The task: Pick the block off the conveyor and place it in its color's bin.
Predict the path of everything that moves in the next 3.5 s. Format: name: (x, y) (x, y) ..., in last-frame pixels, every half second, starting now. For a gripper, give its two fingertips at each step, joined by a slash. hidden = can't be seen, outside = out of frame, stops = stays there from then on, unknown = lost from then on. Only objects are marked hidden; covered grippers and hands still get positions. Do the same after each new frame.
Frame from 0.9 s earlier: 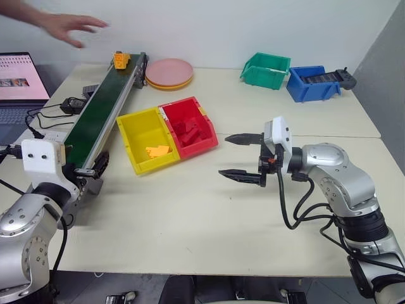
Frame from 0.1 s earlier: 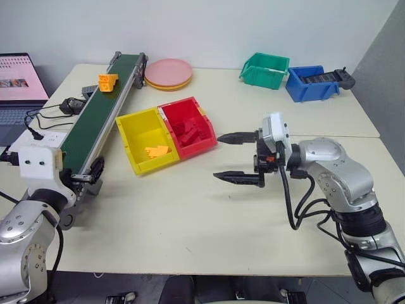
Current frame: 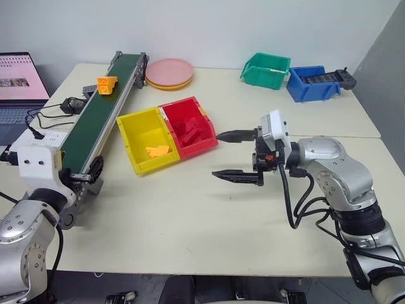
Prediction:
orange toy block: (106, 85) (96, 101) (84, 121) (68, 145) (77, 140) (86, 136) (110, 125) (147, 121)
left gripper: (64, 151)/(101, 156) (56, 155)/(94, 158) (52, 158)/(90, 160) (40, 167)/(77, 167) (57, 153)/(88, 154) (74, 139)/(99, 141) (103, 123)/(123, 125) (139, 118)/(157, 122)
right gripper: (215, 137)/(211, 173) (214, 141)/(209, 175) (213, 143)/(208, 177) (212, 144)/(208, 179) (214, 144)/(214, 181) (217, 144)/(219, 184) (221, 143)/(225, 185) (228, 125)/(223, 165)

